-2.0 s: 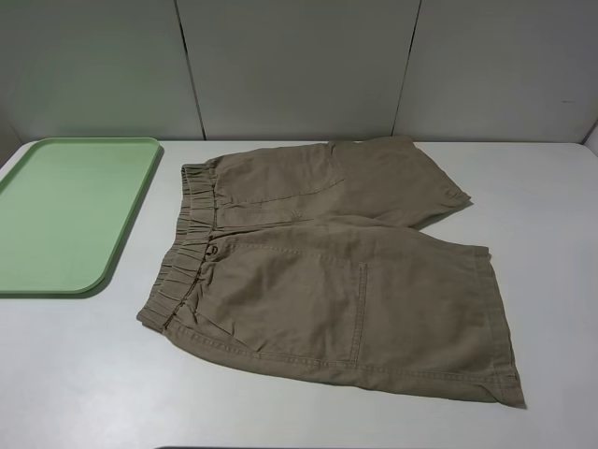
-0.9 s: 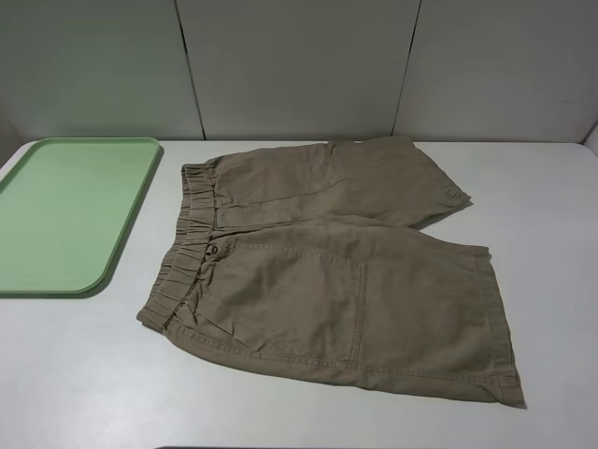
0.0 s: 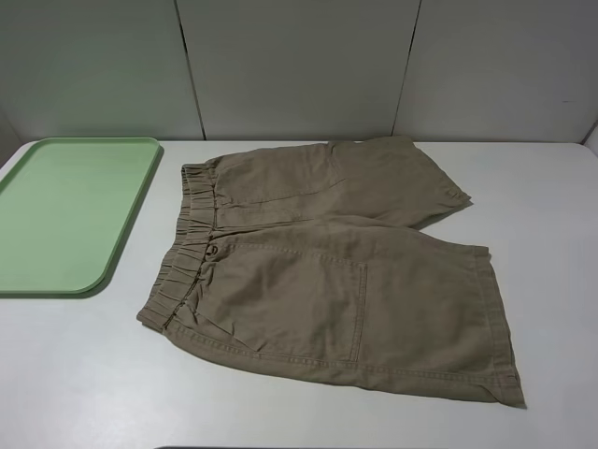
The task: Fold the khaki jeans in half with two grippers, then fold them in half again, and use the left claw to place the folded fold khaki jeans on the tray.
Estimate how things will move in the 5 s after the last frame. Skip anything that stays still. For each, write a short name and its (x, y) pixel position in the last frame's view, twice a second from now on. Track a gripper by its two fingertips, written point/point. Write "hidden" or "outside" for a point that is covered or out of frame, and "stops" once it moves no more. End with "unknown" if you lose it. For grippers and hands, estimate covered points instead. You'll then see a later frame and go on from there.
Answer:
left gripper: outside outside (17, 337)/(0, 239) (52, 357)/(51, 250) (88, 371)/(108, 273) (125, 369)/(147, 281) (152, 362)/(172, 281) (165, 355)/(185, 278) (172, 355)/(190, 278) (173, 377)/(194, 302) (179, 381)/(201, 316)
right gripper: outside (581, 240)/(596, 173) (509, 314)/(550, 223) (469, 356)/(482, 258) (471, 409)/(473, 309) (486, 423)/(476, 330) (479, 433)/(461, 344) (467, 438)/(447, 351) (457, 429)/(439, 348) stops

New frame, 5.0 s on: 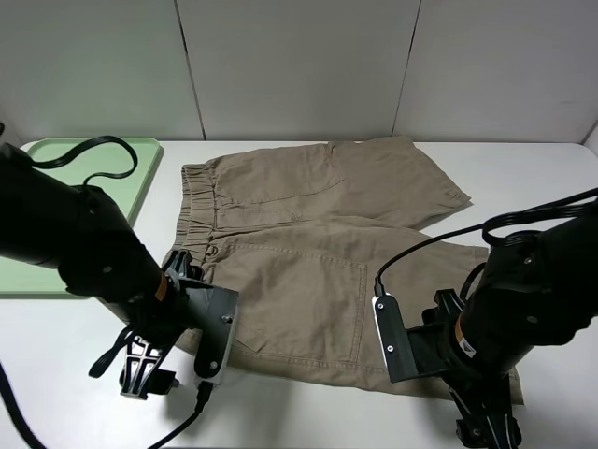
khaki shorts: (336, 271) (336, 272) (336, 272) (336, 271) (336, 271) (334, 264) (327, 253) (320, 267) (319, 280) (323, 273) (328, 255)
left gripper: (178, 384)/(201, 315) (190, 351)/(198, 330) (200, 337)/(203, 329) (200, 337)/(203, 329) (200, 337)/(203, 329) (185, 335)/(188, 326) (156, 320)/(159, 310) (131, 336)/(133, 327) (115, 359)/(118, 350) (126, 350)/(128, 341) (139, 329)/(141, 319)
right gripper: (457, 429)/(440, 348) (457, 429)/(440, 348) (455, 426)/(442, 353) (442, 387)/(439, 375) (442, 385)/(439, 376) (453, 365)/(452, 356) (468, 322)/(467, 313) (498, 330)/(499, 321) (522, 330)/(524, 321) (517, 276)/(519, 267) (457, 190)/(456, 183)

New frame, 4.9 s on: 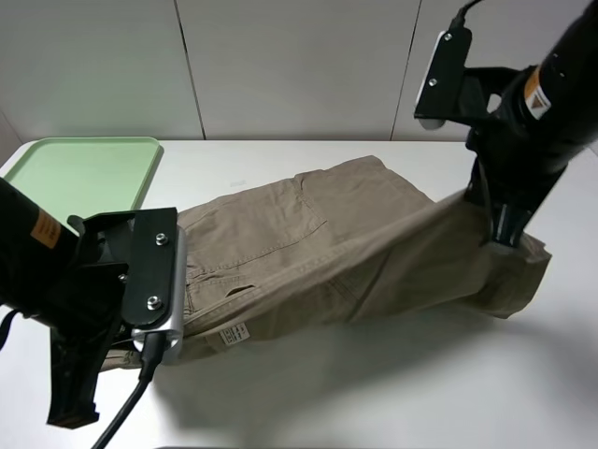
khaki shorts: (329, 257) (323, 246) (294, 241) (283, 239) (276, 234) stops
left gripper: (138, 335)/(140, 326) (144, 295)/(145, 287) (155, 240)/(153, 233) (161, 228)/(159, 220) (163, 213)/(160, 205) (167, 214)/(160, 199) (164, 214)/(149, 193) (126, 204)/(68, 160) outside outside outside
right gripper: (466, 198)/(466, 191) (406, 148)/(402, 140) (371, 138)/(367, 130) (355, 141)/(351, 133) (347, 151)/(344, 143) (346, 169)/(337, 157) (359, 173)/(340, 157) (359, 189)/(387, 155) (352, 206)/(402, 170) stops

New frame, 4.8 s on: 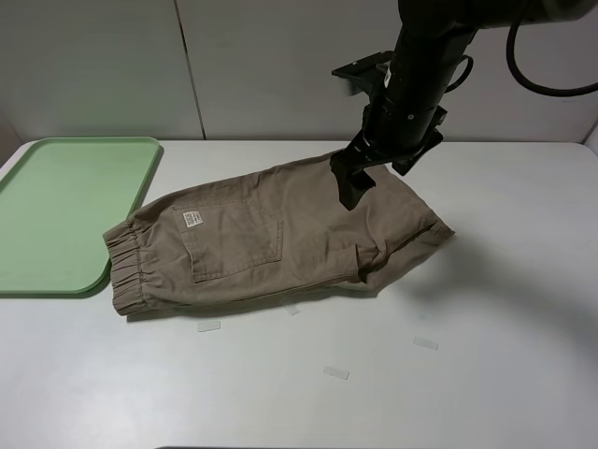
khaki shorts: (274, 234) (274, 234) (274, 234) (274, 234) (274, 234) (274, 234) (275, 233) (280, 232) (299, 230) (377, 211) (446, 197)
right gripper: (349, 209)/(401, 174) (344, 205)/(396, 171) (340, 203)/(392, 170) (353, 207)/(404, 178) (375, 213)/(423, 190) (390, 224)/(436, 201) (393, 223)/(430, 206) (401, 220)/(409, 214) (422, 205)/(429, 200) (487, 163)/(495, 158) (551, 138)/(559, 133)

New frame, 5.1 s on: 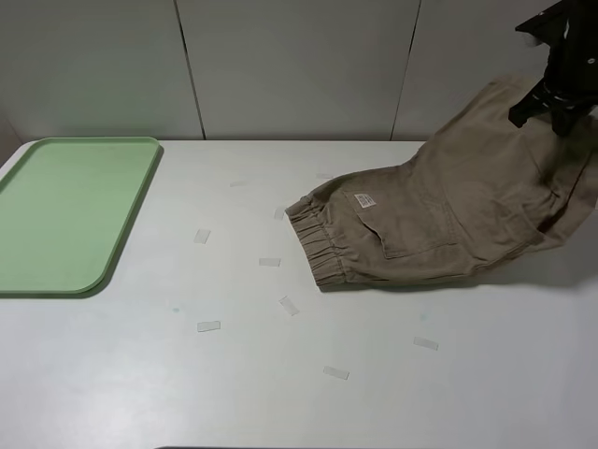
khaki shorts: (456, 195) (428, 216) (401, 225) (384, 225) (379, 224) stops
right gripper: (561, 135)/(569, 130) (479, 157)/(487, 152) (402, 197)/(410, 192) (354, 221)/(363, 216) (327, 224)/(369, 201) (326, 196)/(393, 160) (364, 198)/(440, 157) (450, 246)/(534, 204) outside outside outside

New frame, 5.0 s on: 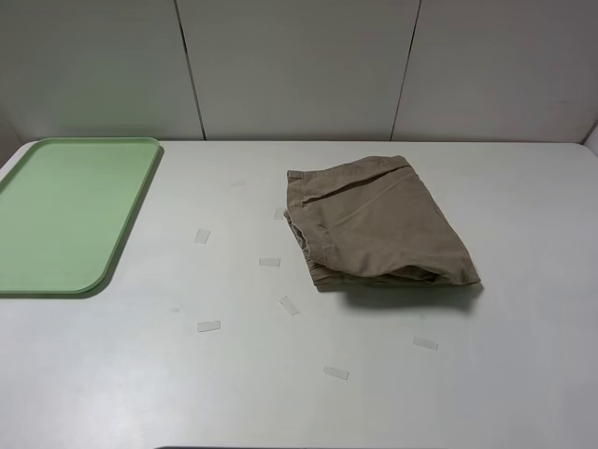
khaki shorts: (377, 224) (377, 224) (377, 224) (377, 224) (377, 224) (377, 224) (377, 224) (377, 224) (378, 224) (387, 224) (401, 231)
left gripper: outside outside outside outside outside (15, 180)/(0, 185) (116, 170)/(70, 178) (256, 193)/(189, 199) (337, 226)/(277, 230) (374, 235)/(319, 238) (357, 232)/(345, 233)

